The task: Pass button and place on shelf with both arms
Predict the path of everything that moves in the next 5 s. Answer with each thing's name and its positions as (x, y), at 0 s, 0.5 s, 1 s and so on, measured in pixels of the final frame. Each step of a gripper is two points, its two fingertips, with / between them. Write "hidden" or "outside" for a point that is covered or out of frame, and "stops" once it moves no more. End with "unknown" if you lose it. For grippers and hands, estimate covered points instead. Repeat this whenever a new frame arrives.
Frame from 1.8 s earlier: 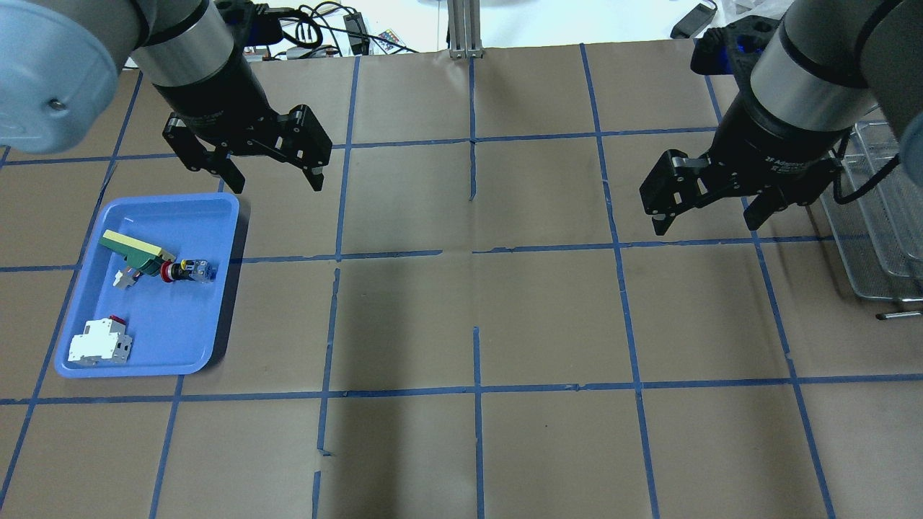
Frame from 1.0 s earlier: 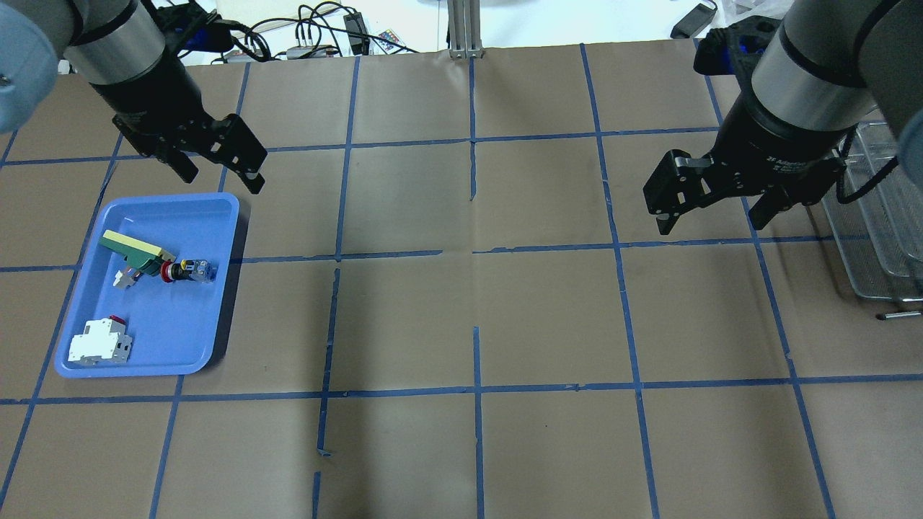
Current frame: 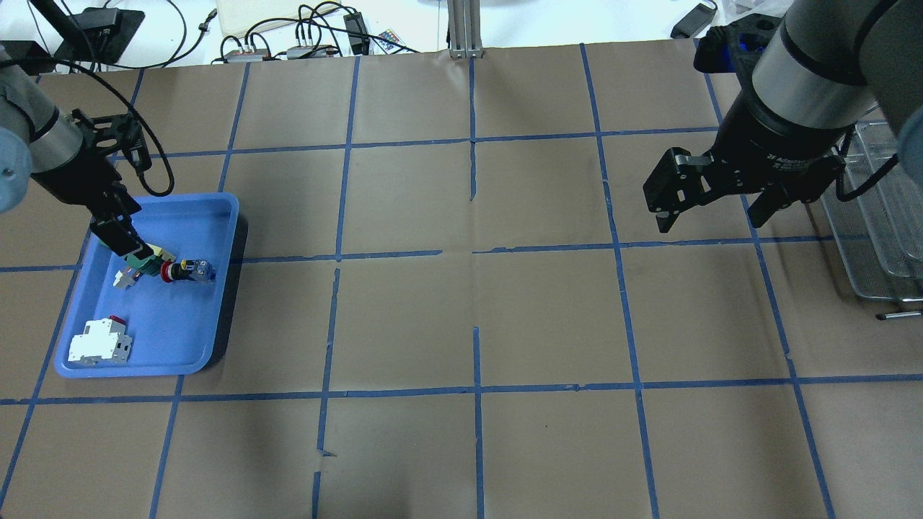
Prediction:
red push button: (186, 270) (186, 270) (186, 270) (186, 270) (186, 269) (184, 268) (183, 267) (223, 237) (281, 204) (375, 177) (453, 182)
robot's left gripper: (134, 212)/(147, 252) (128, 226)/(121, 270) (147, 236)/(131, 281) (169, 245)/(152, 288) (177, 251)/(161, 291) (178, 258)/(167, 287) (175, 260)/(168, 279) (192, 240)/(184, 259) (265, 198)/(258, 218) (368, 170)/(363, 191) (461, 180)/(457, 204)
robot's right gripper: (663, 223)/(750, 221) (663, 220)/(750, 218) (664, 219)/(750, 217) (664, 219)/(750, 217) (664, 220)/(750, 217) (663, 219)/(750, 217) (661, 214)/(747, 213) (669, 203)/(751, 191) (676, 198)/(740, 165) (673, 213)/(709, 160) (641, 206)/(662, 147)

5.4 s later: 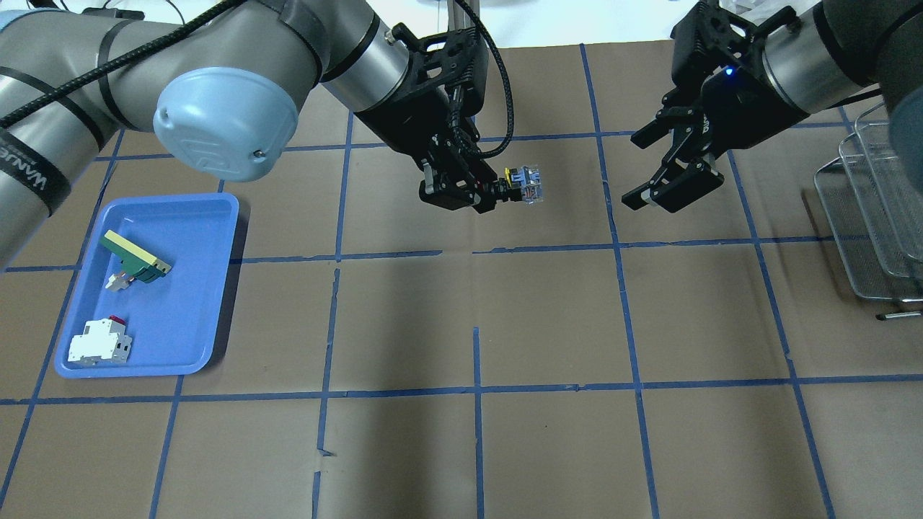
red push button: (512, 186) (537, 173) (562, 171) (576, 168) (579, 164) (580, 168) (595, 173) (674, 163) (791, 164) (908, 164) hidden
robot's left gripper: (491, 182)/(490, 207) (513, 172)/(513, 197) (542, 169)/(545, 195) (553, 168)/(555, 194) (555, 165)/(557, 192) (554, 159)/(558, 191) (511, 118)/(524, 183) (384, 137)/(405, 195) (271, 163)/(319, 200) (220, 180)/(292, 192) (212, 184)/(288, 188)
robot's right gripper: (628, 197)/(642, 139) (603, 189)/(613, 130) (590, 183)/(600, 124) (586, 184)/(596, 126) (582, 174)/(587, 144) (583, 173)/(588, 147) (599, 172)/(603, 151) (683, 154)/(689, 135) (832, 130)/(842, 111) outside outside

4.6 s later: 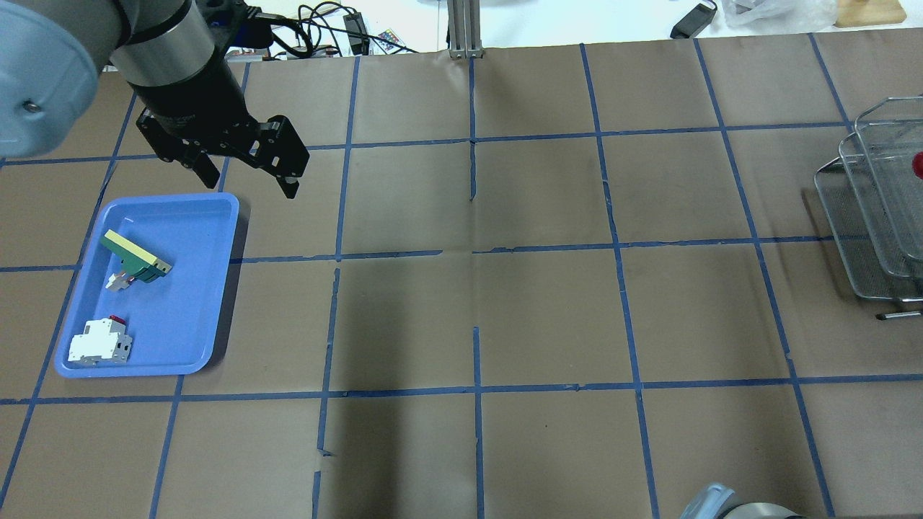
robot's right gripper: outside outside outside outside outside (901, 175)/outside (709, 175)/(794, 180) (629, 208)/(714, 214) (647, 235)/(732, 244) (665, 235)/(752, 247) (665, 232)/(752, 245)

